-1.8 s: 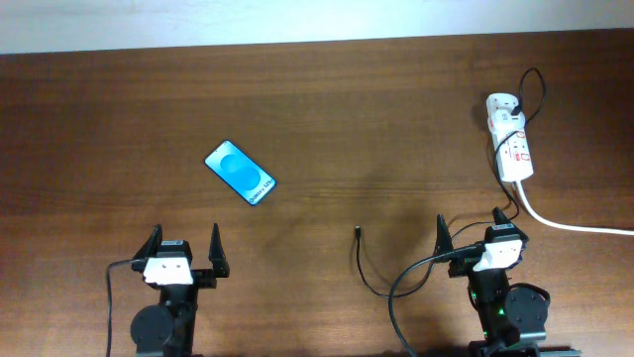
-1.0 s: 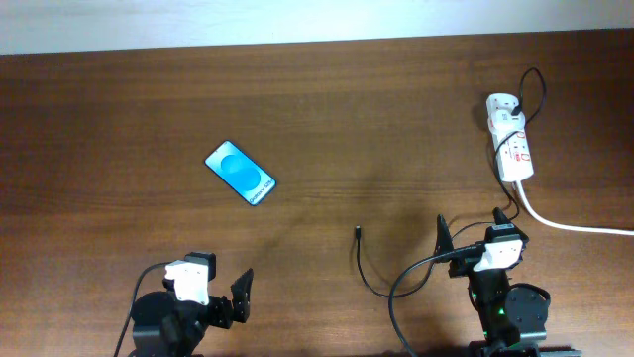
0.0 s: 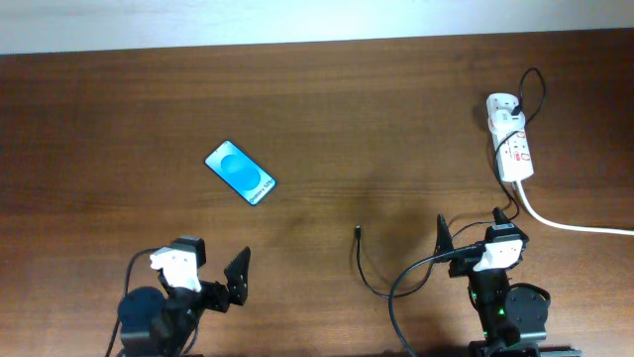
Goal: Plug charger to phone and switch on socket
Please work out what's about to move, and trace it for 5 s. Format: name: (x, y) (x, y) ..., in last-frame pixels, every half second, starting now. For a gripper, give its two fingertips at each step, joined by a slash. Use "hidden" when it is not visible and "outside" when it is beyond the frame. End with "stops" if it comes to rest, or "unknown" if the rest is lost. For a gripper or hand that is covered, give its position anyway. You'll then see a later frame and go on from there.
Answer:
blue-screen Galaxy phone: (240, 173) (240, 173) (240, 173) (240, 173) (240, 173) (243, 179) (244, 180) (252, 181) (262, 182) (270, 182) (273, 183)
robot's left gripper: (200, 243)/(247, 250) (189, 188)/(238, 191) (177, 182)/(222, 161) (213, 161)/(251, 138) (219, 180)/(254, 156) (224, 185)/(264, 171) (226, 191)/(264, 174) (229, 185)/(258, 172) (244, 188)/(273, 172) (263, 193)/(290, 173) (264, 195)/(291, 174)
robot's right gripper: (441, 217)/(494, 211) (442, 217)/(494, 211) (442, 217)/(494, 211) (442, 217)/(494, 211) (442, 217)/(494, 211) (442, 217)/(494, 211) (442, 217)/(494, 211) (442, 217)/(494, 211) (442, 217)/(494, 211) (431, 218)/(479, 208) (410, 204)/(433, 209)

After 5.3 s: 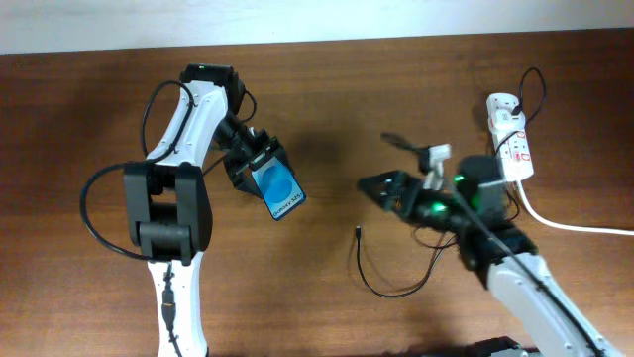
blue-screen Galaxy phone: (273, 183) (274, 182) (274, 181) (302, 171) (320, 162) (296, 165) (265, 188) (255, 178) (248, 167) (262, 167) (262, 147)
black charger cable plug: (358, 233) hidden hidden hidden (358, 233) (358, 233) (358, 233) (358, 233) (358, 233) hidden (353, 194)
robot's left gripper: (266, 195)/(293, 173) (268, 190)/(294, 169) (268, 190)/(294, 168) (256, 182)/(289, 152) (115, 105)/(168, 108) (251, 203)/(255, 159) (266, 190)/(268, 176) (267, 181)/(267, 181) (233, 155)/(233, 155) (261, 163)/(261, 162) (262, 141)/(262, 141)
robot's right gripper: (358, 183)/(378, 197) (289, 184)/(311, 198) (280, 184)/(287, 189) (294, 182)/(295, 182) (368, 178)/(368, 179) (315, 163)/(315, 164) (276, 192)/(277, 192) (275, 187)/(275, 195) (342, 208)/(380, 217) (356, 250)/(372, 247) (360, 216)/(360, 216)

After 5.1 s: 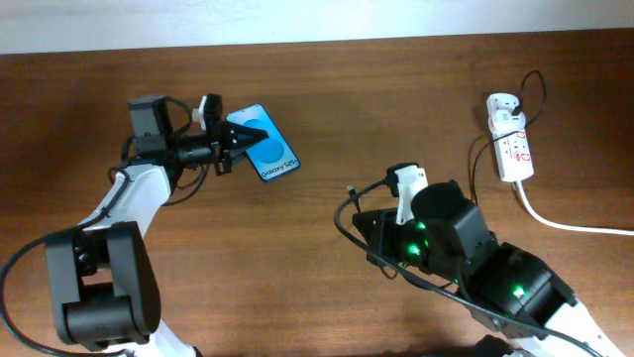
blue-screen Galaxy phone: (263, 143) (272, 141) (281, 138) (283, 136) (285, 133) (282, 130) (333, 134) (359, 158) (339, 185) (335, 189) (337, 193)
black charger cable plug: (353, 194) (324, 191) (301, 187) (301, 187) (301, 187) hidden (387, 195) (367, 209) (339, 228) (338, 230) (341, 234)
robot's left gripper: (264, 136)/(264, 135) (284, 132)/(284, 132) (284, 132)/(284, 132) (275, 125)/(275, 124) (291, 128)/(291, 128) (290, 127)/(290, 127) (294, 122)/(294, 122) (343, 156)/(343, 156) (344, 181)/(346, 181) (330, 189)/(346, 188) (331, 194)/(348, 197)
robot's right gripper: (356, 217)/(356, 217) (309, 210)/(309, 210) (306, 204)/(307, 204) (292, 193)/(293, 193) (304, 201)/(339, 184) (297, 195)/(298, 195) (289, 215)/(339, 189) (418, 215)/(480, 188) (362, 190)/(425, 171) (362, 174)/(427, 164) (365, 169)/(430, 162)

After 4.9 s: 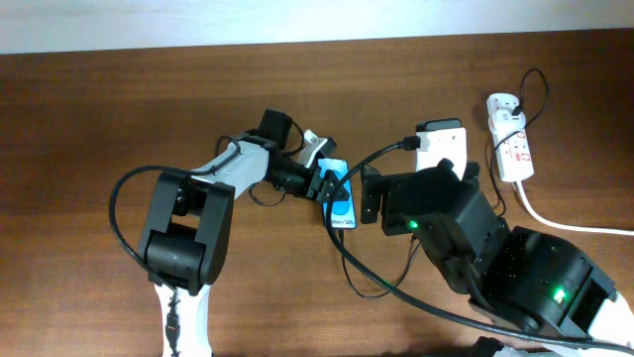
robot's left gripper: (332, 193)/(349, 197) (313, 184)/(343, 189) (126, 10)/(203, 28) (78, 49)/(164, 61) (73, 46)/(159, 57) (72, 44)/(159, 56) (64, 30)/(154, 42) (33, 97)/(155, 136) (91, 169)/(203, 229) (180, 250)/(242, 293) (183, 319)/outside
robot's right gripper: (365, 169)/(430, 162) (377, 160)/(443, 162) (497, 187)/(498, 187) (542, 146)/(543, 147) (522, 129)/(522, 130) (521, 129)/(522, 129) (554, 142)/(554, 142) outside outside outside (487, 206)/(527, 204)

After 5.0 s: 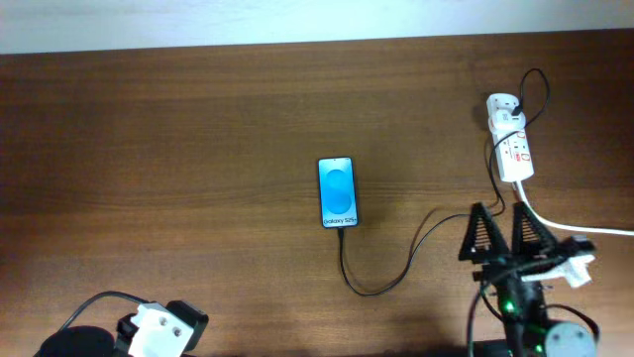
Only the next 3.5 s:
robot's left gripper: (183, 319)/outside (183, 319)/outside (183, 319)/outside (185, 293)/(240, 333) (182, 223)/(236, 239) (157, 226)/(213, 228) (149, 230)/(204, 226) (149, 230)/(204, 226)
robot's right gripper: (481, 203)/(520, 203) (448, 207)/(491, 208) (440, 217)/(491, 211) stops

